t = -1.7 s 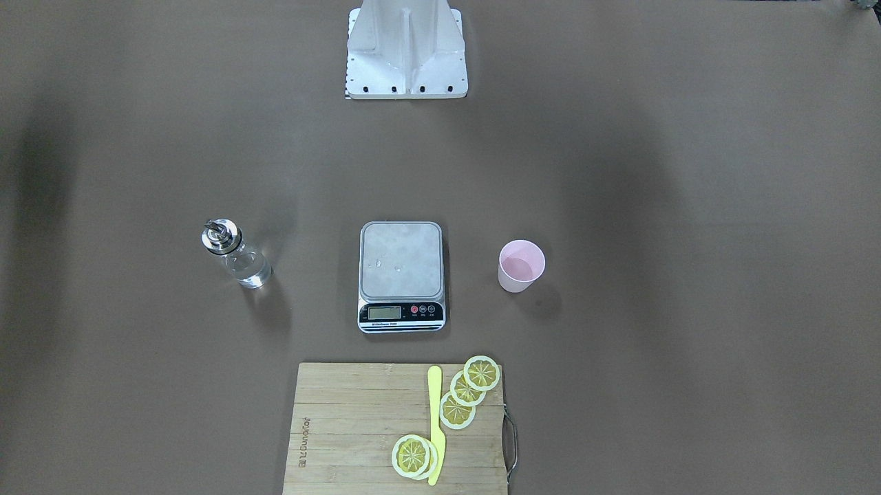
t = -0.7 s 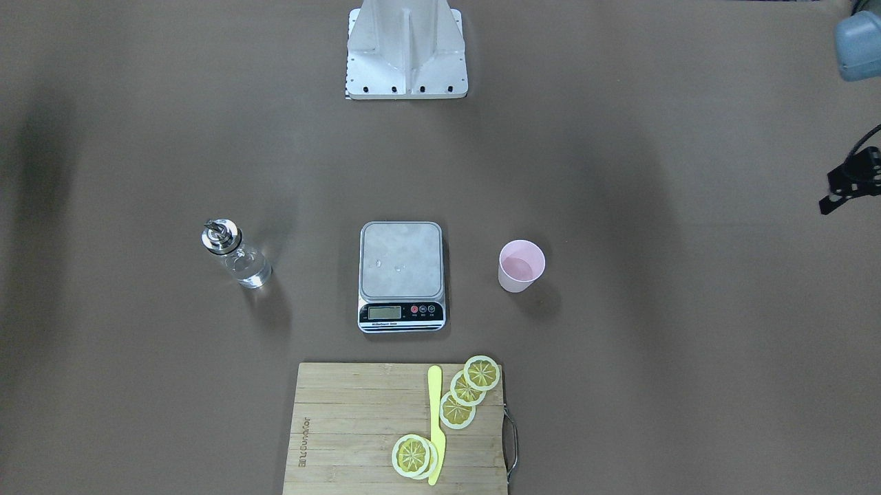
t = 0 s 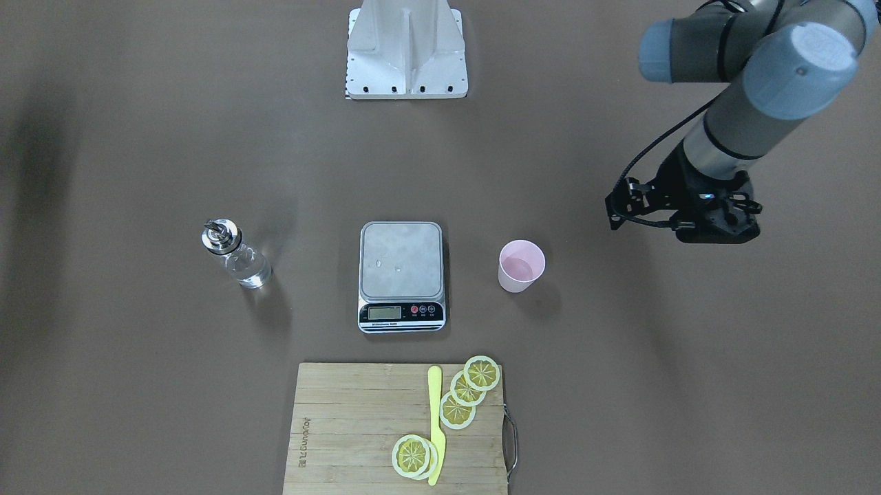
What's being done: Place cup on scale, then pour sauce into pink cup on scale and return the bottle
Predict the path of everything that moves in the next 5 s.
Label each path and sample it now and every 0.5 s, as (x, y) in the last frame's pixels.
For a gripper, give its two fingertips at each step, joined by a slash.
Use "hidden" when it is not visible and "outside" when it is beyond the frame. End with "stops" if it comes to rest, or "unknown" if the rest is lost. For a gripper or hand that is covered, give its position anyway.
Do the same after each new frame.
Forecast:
pink cup: (520, 265) (520, 265) (520, 265) (520, 265) (520, 265) (519, 265) (517, 263) (481, 258) (440, 252) (398, 246) (387, 245)
robot's left gripper: (674, 225)/(619, 223) (607, 229)/(555, 231) (576, 252)/(530, 255) (563, 259)/(528, 261) (551, 262)/(522, 263) (537, 264)/(529, 264) (537, 261)/(536, 261) (504, 248)/(503, 248) (448, 238)/(447, 238) (415, 234)/(414, 234) (407, 236)/(406, 237)

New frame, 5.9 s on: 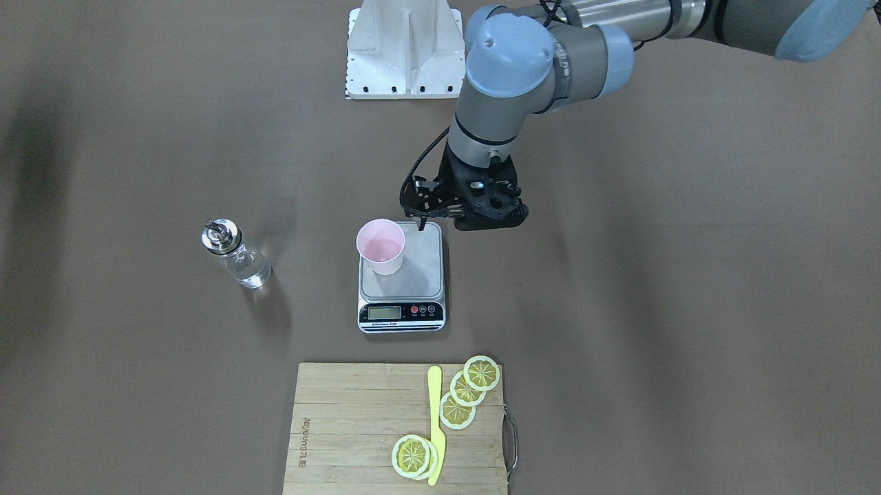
robot's left gripper: (476, 220)/(424, 224) (580, 234)/(523, 231) (646, 250)/(588, 244) (672, 255)/(614, 248) stops
robot's right gripper: outside outside outside (72, 182)/(10, 205) (147, 182)/(90, 201) (191, 181)/(136, 198) (223, 182)/(169, 199) (238, 186)/(184, 205) (234, 197)/(183, 213) (244, 208)/(193, 225) (248, 214)/(199, 234)

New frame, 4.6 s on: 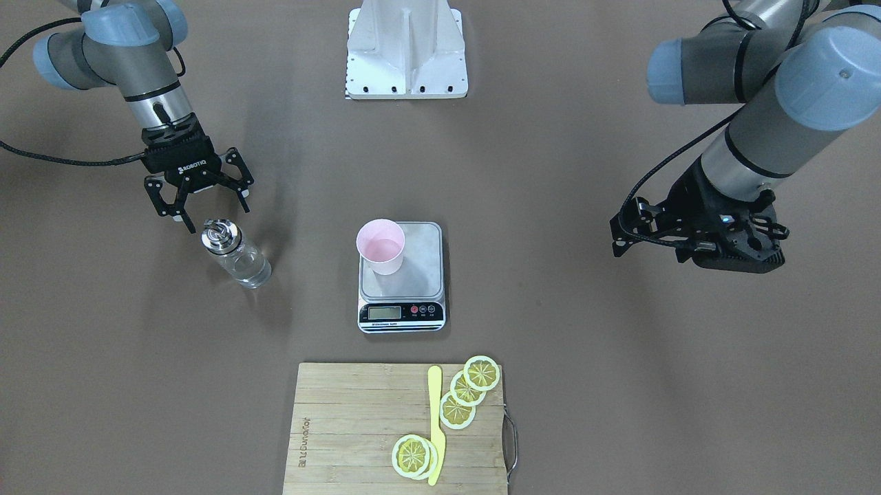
robot's right gripper: (245, 211)/(195, 229) (248, 215)/(199, 235) (251, 222)/(200, 241) (261, 228)/(210, 247) (260, 235)/(211, 255) (264, 243)/(215, 264) (257, 245)/(207, 266) (263, 240)/(214, 261) (269, 239)/(221, 260) (272, 240)/(225, 262) (265, 246)/(218, 267)

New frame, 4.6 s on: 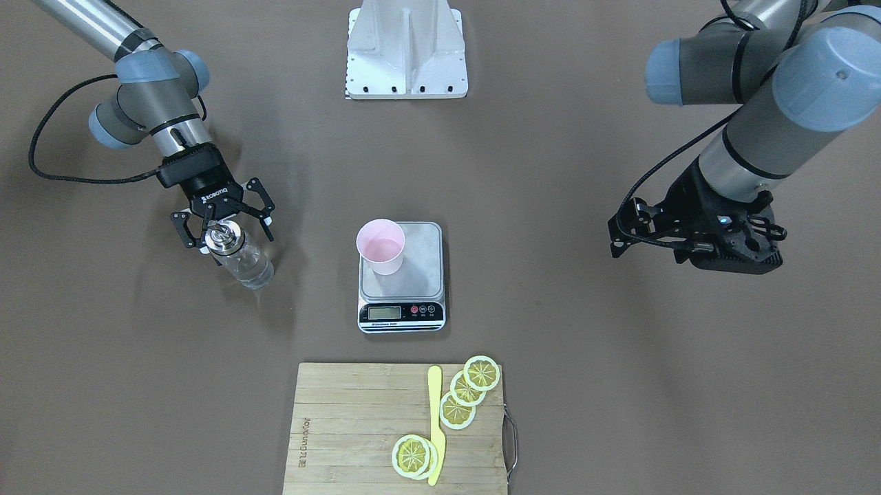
clear glass bottle with metal spout: (241, 256) (241, 256) (241, 256) (241, 256) (240, 256) (240, 257) (237, 258) (230, 259) (233, 252) (238, 242) (243, 238)
robot's left gripper: (674, 257)/(616, 250) (675, 257)/(616, 251) (675, 257)/(616, 251) (675, 257)/(616, 251) (675, 257)/(616, 251) (674, 257)/(616, 251) (674, 257)/(615, 251) (695, 261)/(634, 252) (778, 270)/(714, 255) (856, 262)/(791, 239) outside/(835, 219)
robot's right gripper: (270, 242)/(223, 263) (264, 247)/(217, 268) (266, 252)/(222, 272) (270, 256)/(227, 275) (268, 258)/(226, 277) (266, 262)/(230, 278) (266, 266)/(229, 282) (255, 272)/(217, 287) (253, 260)/(212, 272) (254, 255)/(215, 263) (266, 248)/(235, 253)

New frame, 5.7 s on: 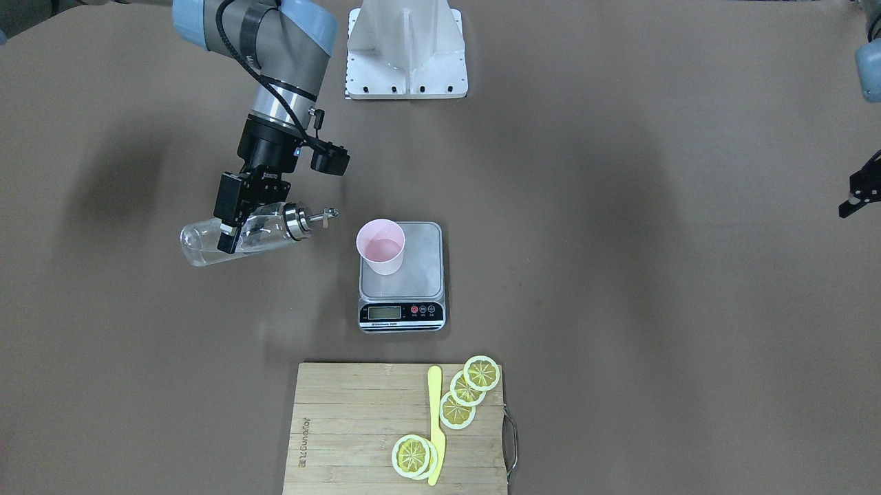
clear glass bottle with metal spout: (249, 232) (257, 238) (264, 243) (270, 247) (268, 247) (266, 246) (262, 241) (256, 234) (267, 221) (266, 218) (251, 220)
robot's right gripper: (249, 246)/(227, 250) (251, 251)/(233, 255) (262, 257)/(246, 261) (264, 259)/(251, 264) (261, 258)/(251, 264) (257, 257)/(249, 262) (254, 255)/(246, 260) (250, 246)/(239, 250) (269, 233)/(246, 237) (282, 232)/(248, 238) (285, 231)/(243, 239)

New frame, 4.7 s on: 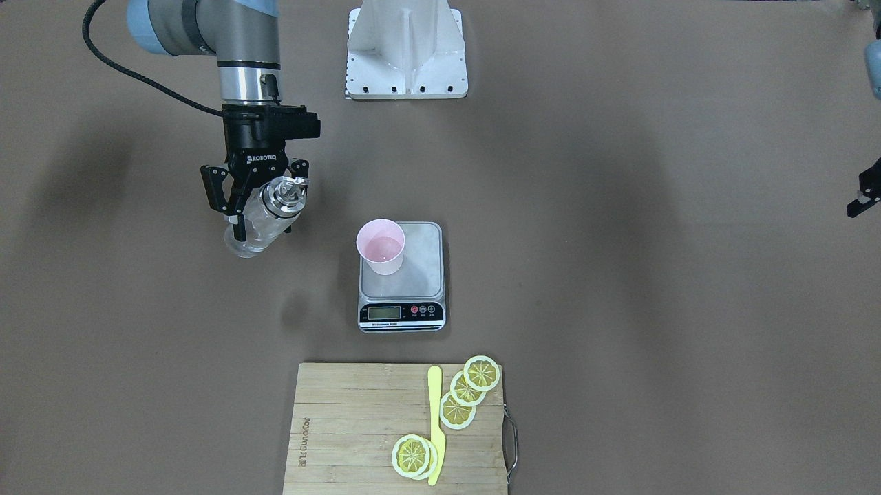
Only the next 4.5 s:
clear glass bottle with metal spout: (264, 217) (238, 222) (228, 231) (220, 241) (218, 246) (227, 242) stops
robot's right gripper: (282, 232)/(243, 239) (268, 235)/(224, 245) (252, 243)/(211, 254) (242, 257)/(204, 269) (246, 255)/(208, 266) (253, 250)/(216, 262) (257, 247)/(220, 259) stops

